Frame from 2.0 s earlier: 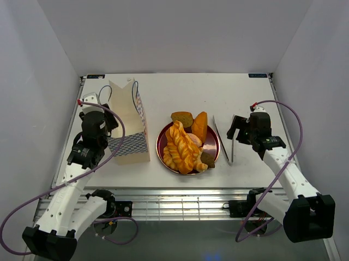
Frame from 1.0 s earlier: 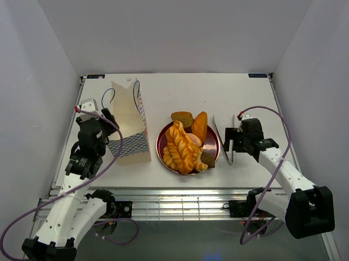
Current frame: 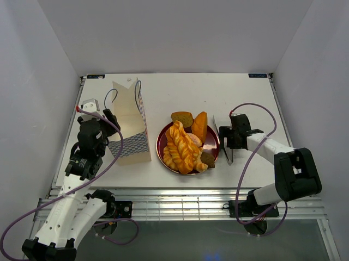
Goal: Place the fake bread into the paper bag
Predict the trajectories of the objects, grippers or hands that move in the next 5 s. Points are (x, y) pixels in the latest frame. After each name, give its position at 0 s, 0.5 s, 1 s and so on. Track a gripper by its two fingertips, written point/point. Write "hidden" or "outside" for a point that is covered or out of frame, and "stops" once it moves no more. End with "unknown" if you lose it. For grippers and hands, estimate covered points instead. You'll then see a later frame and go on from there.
metal tongs: (226, 140) (226, 140) (225, 140) (225, 140) (226, 140) (227, 141) (229, 135) (229, 132) (225, 131) (218, 130) (213, 133)
robot's right gripper: (221, 146)/(237, 146) (219, 139)/(235, 140) (218, 140)/(233, 141) (219, 141)/(233, 142) (220, 142)/(232, 143) (222, 144)/(233, 145) (223, 136)/(235, 137) (225, 133)/(237, 133) (222, 134)/(232, 132) (213, 134)/(223, 132) (209, 137)/(218, 135)

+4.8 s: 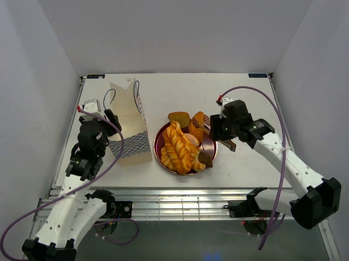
metal tongs: (214, 132) (212, 135) (211, 134) (211, 131) (214, 125) (212, 108) (194, 92) (160, 95) (151, 108) (153, 112) (154, 112)
orange oval bread: (197, 127) (197, 127) (197, 127) (197, 124) (197, 116) (189, 94) (161, 75) (121, 81) (117, 97) (123, 106) (127, 127)
robot's left gripper: (101, 119)/(116, 116) (101, 119)/(115, 116) (101, 119)/(115, 116) (100, 119)/(115, 116) (100, 119)/(115, 116) (97, 120)/(112, 116) (94, 121)/(108, 117) stops
robot's right gripper: (210, 136)/(219, 134) (208, 139)/(216, 137) (209, 138)/(215, 137) (209, 134)/(215, 133) (211, 127)/(217, 126) (210, 113)/(215, 111) (196, 95)/(201, 92) (157, 103)/(161, 98) (153, 116)/(156, 112) (155, 118)/(159, 114) (155, 119)/(160, 113)

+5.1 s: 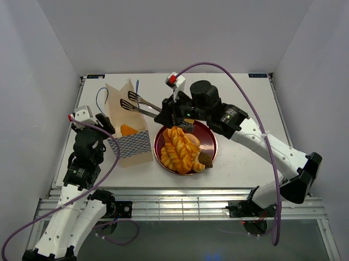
metal tongs: (154, 111) (155, 112) (175, 122) (192, 135) (196, 144) (199, 152) (198, 154) (197, 152) (196, 154) (196, 153) (197, 145)
orange oval bread: (128, 132) (124, 138) stops
robot's right gripper: (154, 119)/(160, 112) (156, 121)/(161, 114) (175, 129)/(180, 122) (192, 142)/(198, 137) (197, 154)/(204, 150) (196, 156)/(203, 152) (195, 158)/(203, 154) (194, 157)/(202, 153) (193, 158)/(200, 155) (194, 157)/(199, 155) (194, 146)/(198, 144)

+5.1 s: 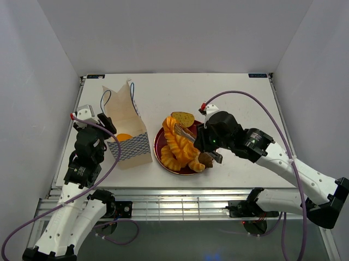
metal tongs: (197, 142) (196, 109) (177, 101) (159, 102) (144, 103) (150, 106) (154, 106) (150, 110) (148, 111) (147, 110) (154, 110)
large braided loaf: (177, 142) (170, 101) (148, 94) (128, 95) (112, 96) (122, 97) (128, 96) (124, 104) (122, 107) (127, 115) (136, 129)
robot's left gripper: (95, 122)/(109, 117) (95, 122)/(109, 117) (95, 122)/(108, 117) (95, 122)/(109, 117) (95, 122)/(109, 117) (94, 122)/(106, 117) (92, 123)/(101, 119) stops
robot's right gripper: (194, 144)/(199, 142) (195, 114)/(200, 112) (171, 103)/(175, 101) (151, 101)/(154, 98) (144, 108)/(147, 106) (150, 111)/(153, 109) (155, 109)/(158, 108) (149, 115)/(152, 114) stops

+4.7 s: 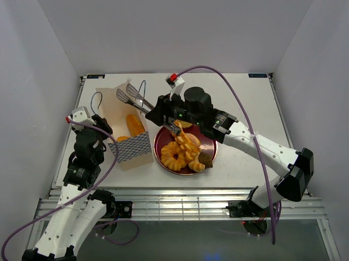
metal tongs: (146, 108) (160, 111) (183, 130) (203, 146) (212, 158) (213, 164) (211, 160) (209, 150) (210, 130) (198, 115) (178, 104)
thin twisted bread: (183, 140) (183, 140) (183, 140) (183, 140) (183, 140) (183, 140) (183, 140) (180, 130) (175, 106) (155, 88) (130, 75)
robot's right gripper: (146, 115)/(153, 111) (155, 116)/(160, 111) (181, 134)/(186, 129) (199, 150)/(206, 147) (208, 162)/(215, 159) (208, 167)/(214, 165) (208, 163)/(211, 162) (206, 151)/(209, 150) (207, 134)/(210, 132) (197, 119)/(199, 117) (180, 107)/(182, 105)

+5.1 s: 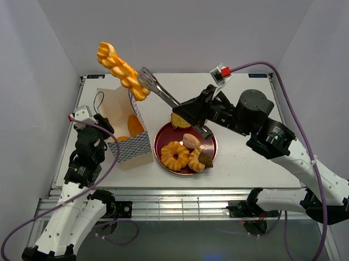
metal tongs: (172, 102) (163, 121) (164, 126) (162, 131) (160, 130) (169, 130) (193, 133) (205, 150) (213, 157) stops
thin twisted bread: (123, 71) (121, 91) (129, 98) (126, 111) (122, 134) (121, 139) stops
robot's right gripper: (173, 108)/(175, 106) (158, 127)/(160, 126) (165, 129)/(167, 129) (160, 136)/(162, 135) (158, 136)/(163, 134) (162, 136)/(166, 134) (190, 135)/(193, 133) (200, 153)/(205, 151) (208, 160)/(216, 157) stops

